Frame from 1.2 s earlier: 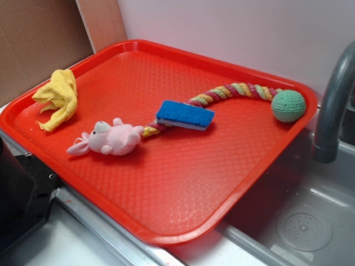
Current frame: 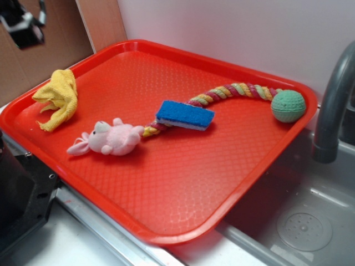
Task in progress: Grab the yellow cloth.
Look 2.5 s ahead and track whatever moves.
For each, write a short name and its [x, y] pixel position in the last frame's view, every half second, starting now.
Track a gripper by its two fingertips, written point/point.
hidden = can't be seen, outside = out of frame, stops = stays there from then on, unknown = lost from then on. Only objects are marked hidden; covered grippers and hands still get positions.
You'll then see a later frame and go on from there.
yellow cloth: [58, 98] [58, 98] [60, 101] [41, 85] [32, 55] [31, 30]
black robot gripper: [0, 54]/[30, 47] [31, 80]/[70, 73] [49, 94]/[76, 91] [40, 76]/[58, 75] [50, 46]/[63, 49] [67, 24]/[74, 30]

